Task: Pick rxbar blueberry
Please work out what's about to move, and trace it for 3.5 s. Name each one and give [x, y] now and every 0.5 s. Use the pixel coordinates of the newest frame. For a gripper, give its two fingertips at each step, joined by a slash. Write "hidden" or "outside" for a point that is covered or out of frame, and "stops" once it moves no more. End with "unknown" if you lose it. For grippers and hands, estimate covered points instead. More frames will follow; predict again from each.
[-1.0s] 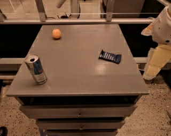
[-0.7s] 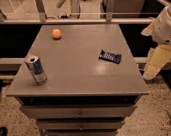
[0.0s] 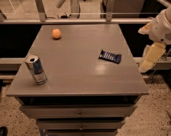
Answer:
dark blue snack bar: [110, 57] [110, 57] [110, 57] [110, 57] [110, 57] [111, 56] [114, 51] [116, 46]
robot gripper: [141, 71]/[139, 32] [126, 63]/[129, 33] [115, 63]/[121, 37] [104, 67]/[112, 43] [102, 66]/[110, 46] [104, 61]/[109, 50] [108, 53]/[111, 47] [111, 48]/[113, 42]

